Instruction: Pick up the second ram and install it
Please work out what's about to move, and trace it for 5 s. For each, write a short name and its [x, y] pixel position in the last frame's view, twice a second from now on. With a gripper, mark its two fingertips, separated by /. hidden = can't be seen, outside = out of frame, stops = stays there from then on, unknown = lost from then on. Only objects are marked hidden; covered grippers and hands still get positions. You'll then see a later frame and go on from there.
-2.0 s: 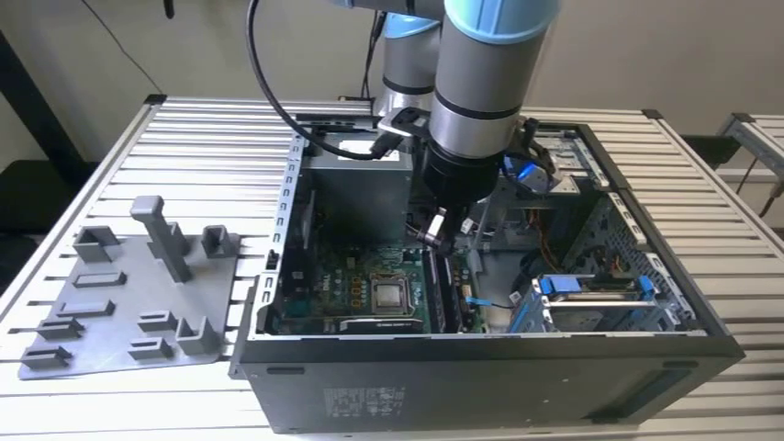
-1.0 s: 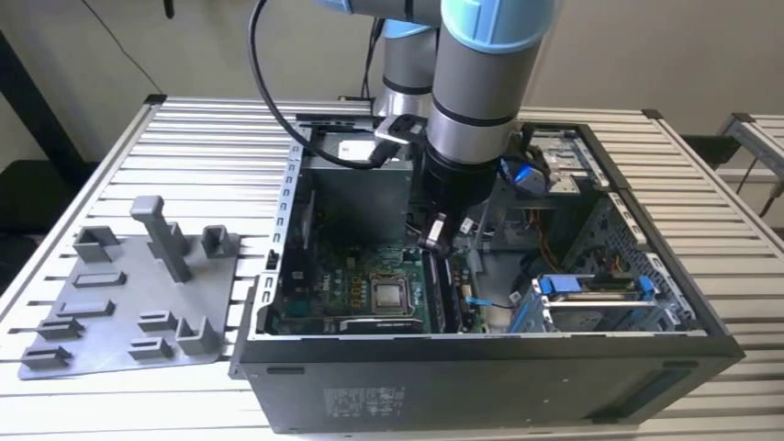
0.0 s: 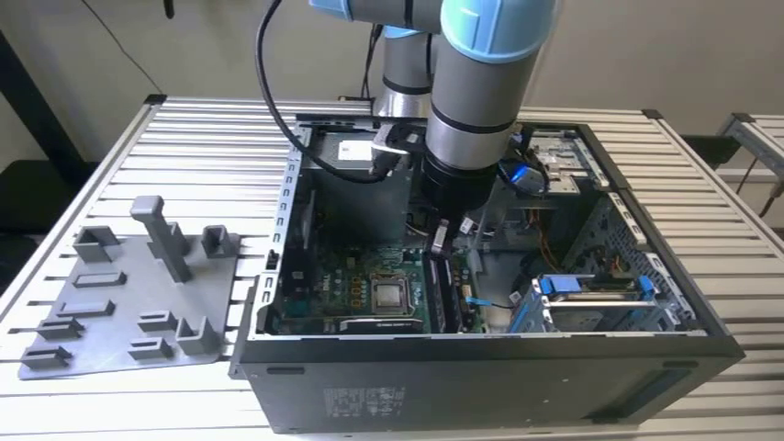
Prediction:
gripper: [439, 256]/[439, 257] [438, 258]/[438, 258] [437, 260]/[437, 261] [437, 261]/[437, 261] [437, 261]/[437, 261] [438, 263]/[438, 263] [439, 268]/[439, 269] [440, 274]/[440, 275] [441, 280]/[441, 280] [440, 284]/[440, 284] [439, 288]/[439, 288]

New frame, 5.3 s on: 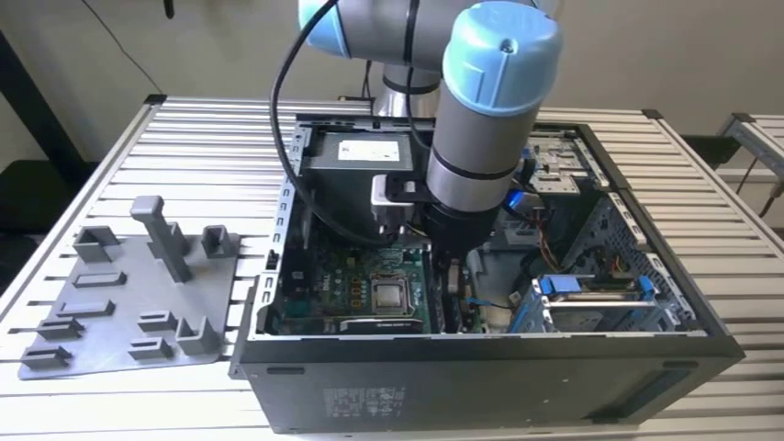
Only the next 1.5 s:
RAM stick: [450, 289] [452, 278] [455, 266] [459, 250]
gripper: [439, 289]/[439, 289] [440, 281]/[440, 281] [443, 270]/[443, 271] [446, 259]/[446, 259]

